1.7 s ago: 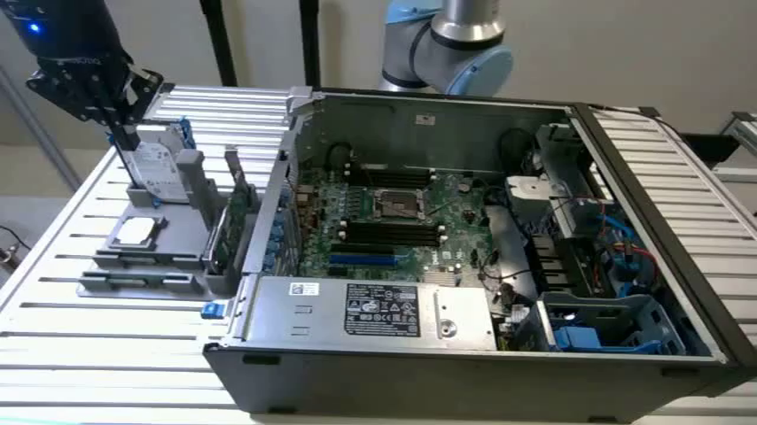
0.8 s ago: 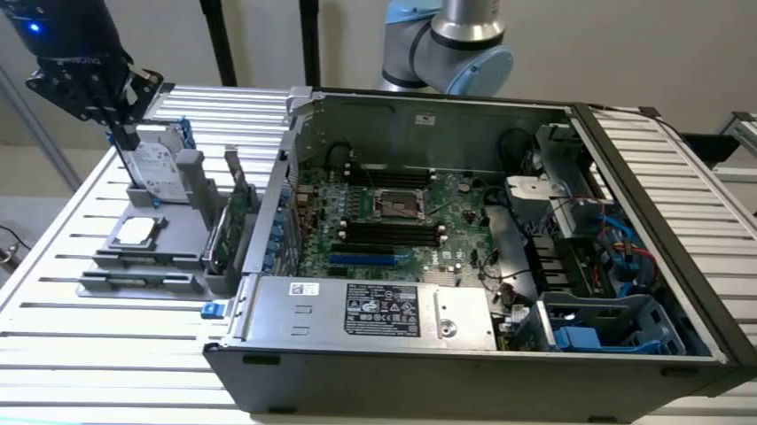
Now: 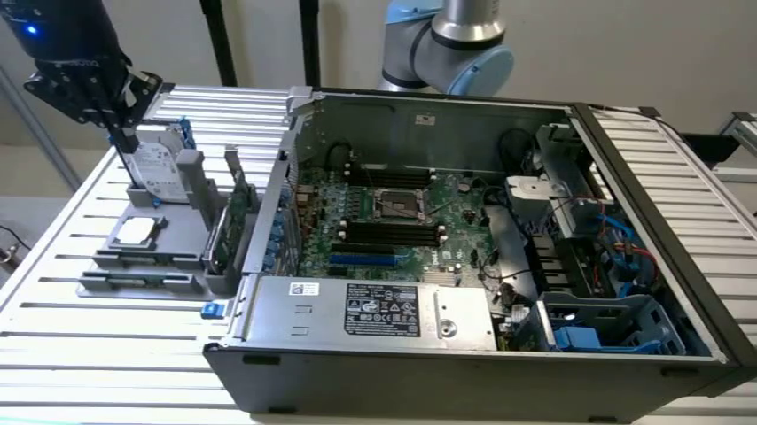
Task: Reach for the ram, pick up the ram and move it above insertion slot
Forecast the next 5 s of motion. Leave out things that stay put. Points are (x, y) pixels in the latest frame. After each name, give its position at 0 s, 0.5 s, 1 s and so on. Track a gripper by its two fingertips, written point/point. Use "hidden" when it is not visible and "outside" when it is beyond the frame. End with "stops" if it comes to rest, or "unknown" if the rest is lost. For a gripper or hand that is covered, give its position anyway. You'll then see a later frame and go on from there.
gripper: (133, 148)/(132, 148) (128, 158)/(127, 158) (121, 170)/(120, 170) (115, 182)/(115, 182) (111, 191)/(110, 191) (108, 195)/(108, 195) stops

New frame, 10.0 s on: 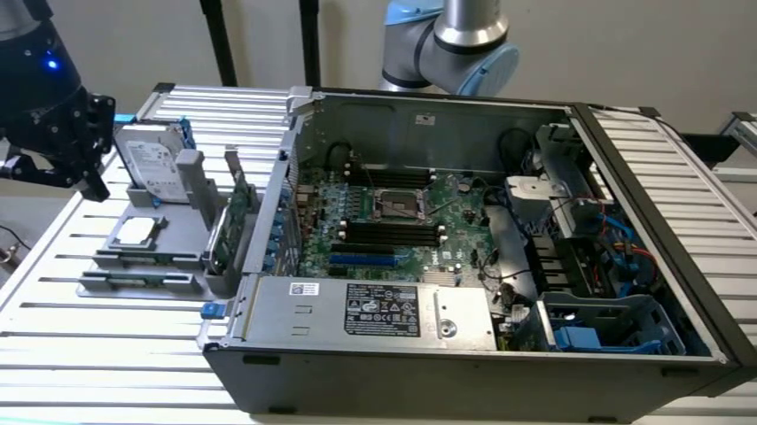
gripper: (100, 199)/(100, 199) (100, 199)/(99, 199) (101, 197)/(97, 202) (107, 192)/(93, 209) (111, 194)/(94, 215) (114, 200)/(98, 221) (117, 206)/(102, 227) (119, 213)/(105, 234) (121, 220)/(107, 242) (123, 227)/(110, 249) (125, 233)/(112, 255)

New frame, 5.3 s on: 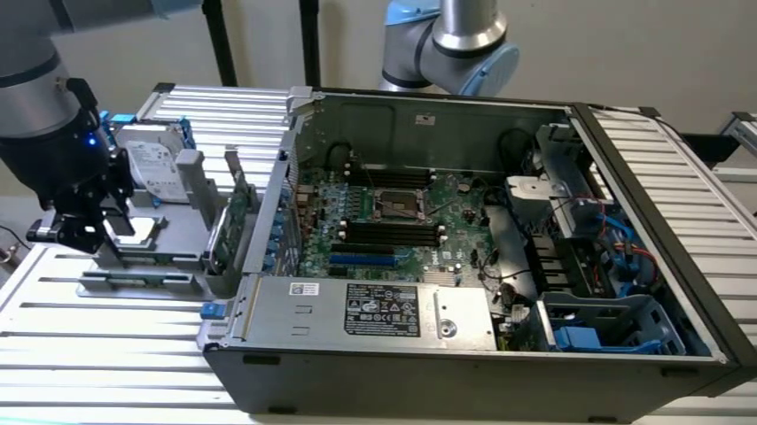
gripper: (127, 237)/(114, 259) (129, 242)/(117, 264) (132, 248)/(120, 269) (135, 252)/(123, 274) (138, 256)/(126, 278) (140, 261)/(129, 282) (143, 265)/(132, 286) stops

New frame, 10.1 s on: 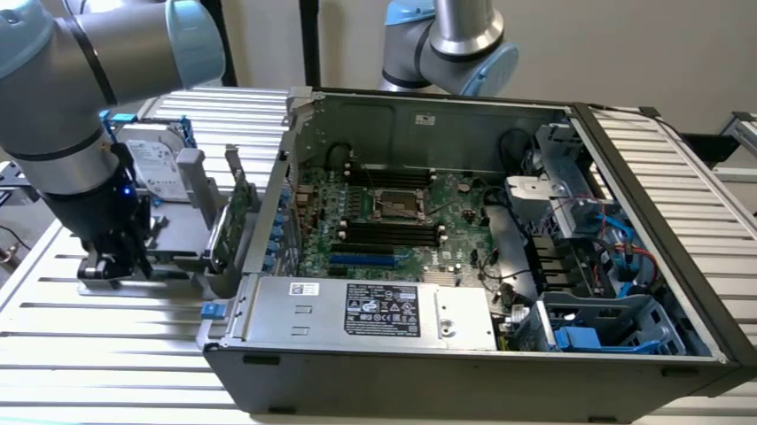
green RAM stick: (137, 275) (135, 269) (132, 263) (129, 257) (127, 251) (121, 240) (118, 227) (118, 213) (122, 198) (128, 185) (131, 177)
gripper: (144, 276)/(143, 278) (142, 273)/(142, 276) (140, 269)/(139, 271) (136, 263)/(135, 265) (131, 253)/(130, 255) (127, 241)/(126, 243) (125, 228)/(124, 230) (126, 214)/(125, 217) (132, 200)/(130, 202) (140, 185)/(139, 188) (151, 174)/(150, 176)

